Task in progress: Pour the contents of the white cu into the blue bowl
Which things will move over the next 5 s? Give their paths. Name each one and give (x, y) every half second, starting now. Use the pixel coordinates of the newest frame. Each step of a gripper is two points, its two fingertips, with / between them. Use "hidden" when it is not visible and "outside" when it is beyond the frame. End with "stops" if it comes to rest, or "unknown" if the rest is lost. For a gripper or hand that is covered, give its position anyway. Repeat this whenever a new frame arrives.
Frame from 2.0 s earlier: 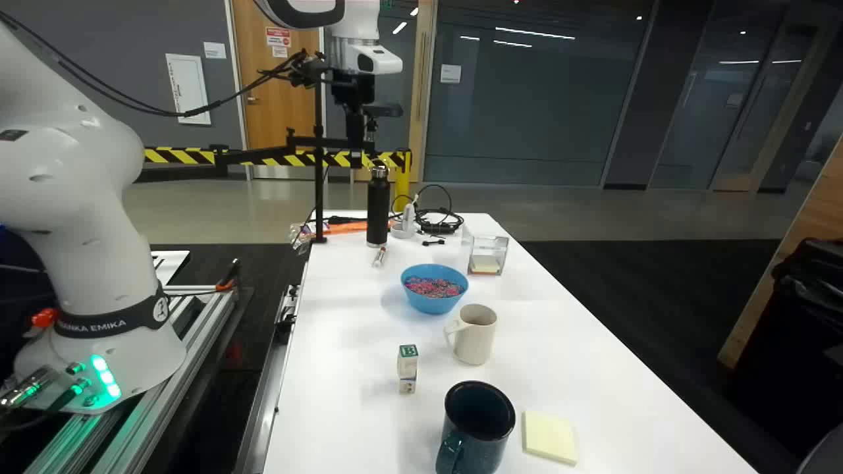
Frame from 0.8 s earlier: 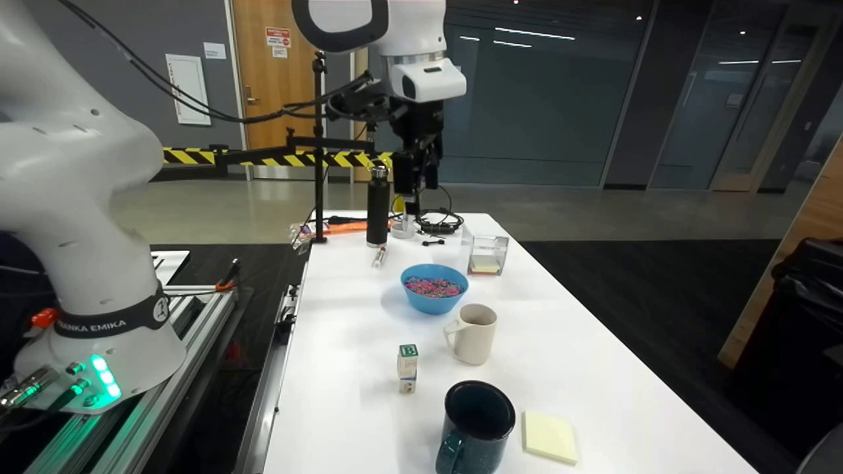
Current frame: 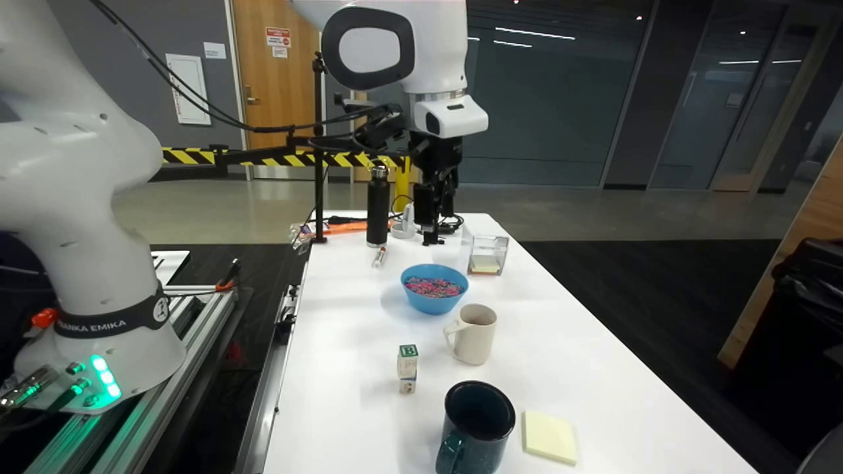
gripper: (433, 242)/(448, 219) (434, 276)/(433, 249) (463, 302)/(447, 275) (495, 305)/(474, 280) (501, 323)/(481, 295) (498, 325)/(481, 295) (499, 317)/(483, 288) (497, 327)/(474, 299) (529, 340)/(495, 315) (532, 343)/(496, 320) (533, 336)/(498, 314)

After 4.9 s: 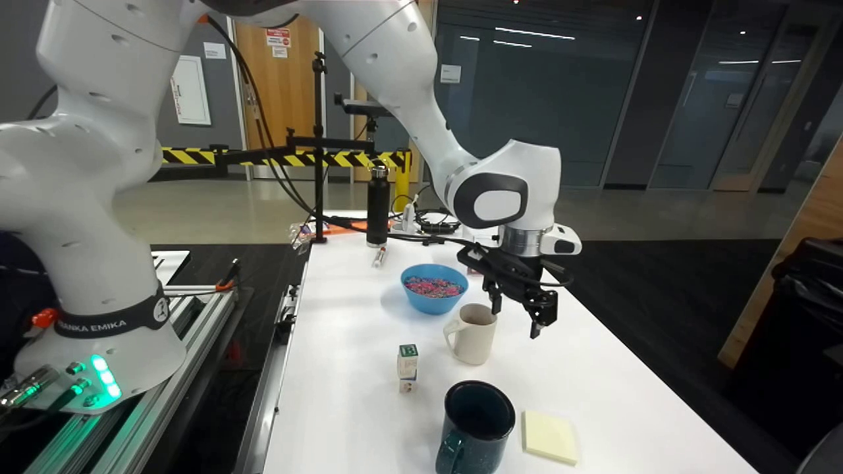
white cup: (473, 333) (473, 333) (473, 333) (474, 334) (479, 336) (482, 334) (487, 325) (501, 316) (505, 305) (495, 289) (484, 280)
gripper: (534, 337)/(498, 315) (525, 336)/(491, 314) (519, 344)/(485, 321) (513, 348)/(489, 332) (504, 344)/(498, 341) (502, 341)/(500, 340) (505, 324)/(503, 323) (528, 309)/(525, 309) (527, 293)/(524, 294) (513, 276)/(511, 276) (500, 266)/(497, 266)

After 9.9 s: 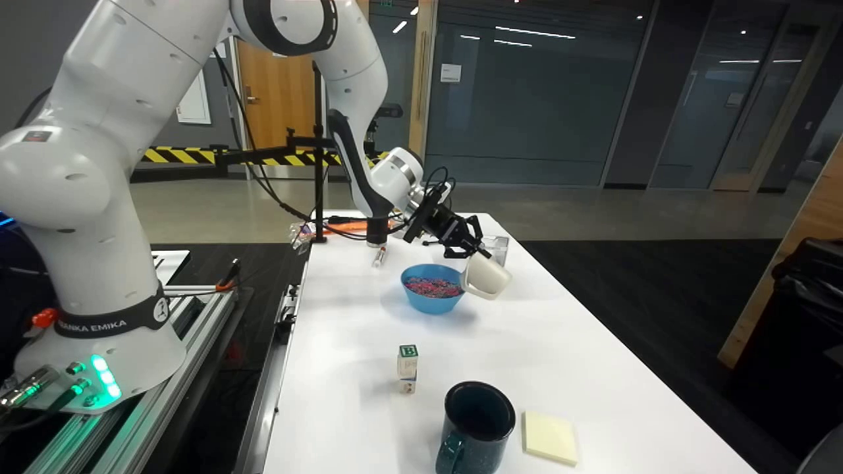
white cup: (486, 276) (487, 273) (487, 270) (484, 268) (483, 268) (483, 265) (481, 264) (479, 267) (477, 265) stops
gripper: (490, 256)/(489, 258) (489, 253)/(488, 255) (486, 250)/(485, 252) (484, 247)/(483, 249) (481, 248)/(480, 250) (481, 244)/(480, 246) (478, 244)/(477, 246) (476, 247)/(476, 249) (472, 244)/(472, 246) stops

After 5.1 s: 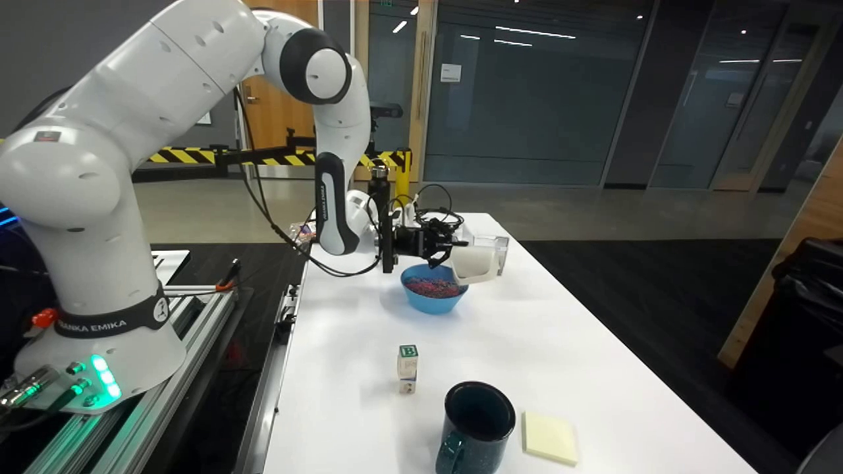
white cup: (472, 263) (470, 260) (471, 256) (471, 252) (472, 247) (474, 242) (474, 238) (482, 244) (493, 252) (503, 257) (512, 261)
gripper: (467, 244)/(467, 246) (464, 240)/(464, 242) (463, 235)/(463, 237) (462, 232)/(462, 235) (462, 229)/(462, 232) (463, 224)/(463, 226) (462, 219)/(463, 221) (469, 227)/(469, 229) (491, 230)/(491, 232) (497, 236)/(497, 238) (517, 238)/(516, 239)

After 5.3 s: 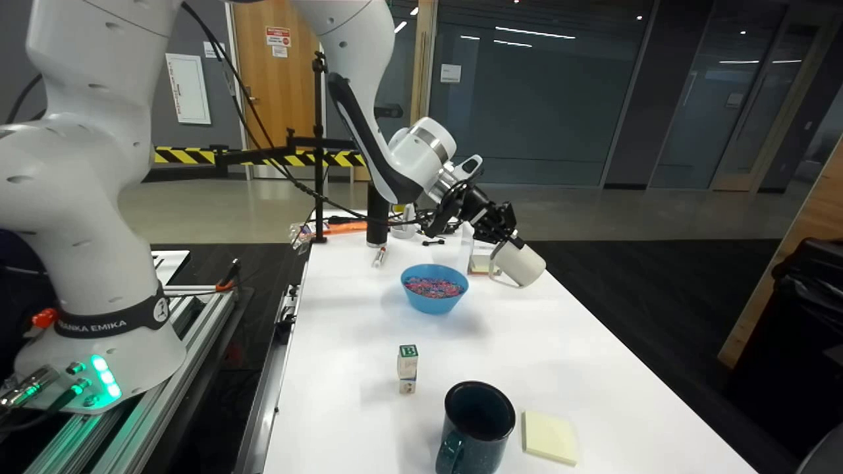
white cup: (518, 263) (514, 282) (502, 288) (491, 295) (485, 300) (482, 303) (478, 304) (477, 305) (477, 312) stops
gripper: (523, 245)/(521, 246) (522, 272)/(521, 273) (514, 278)/(513, 278) (498, 292)/(497, 291) (497, 295)/(496, 294) (492, 302)/(491, 301) (487, 304)/(486, 303) (487, 306)/(486, 304) (489, 314)/(488, 313) stops

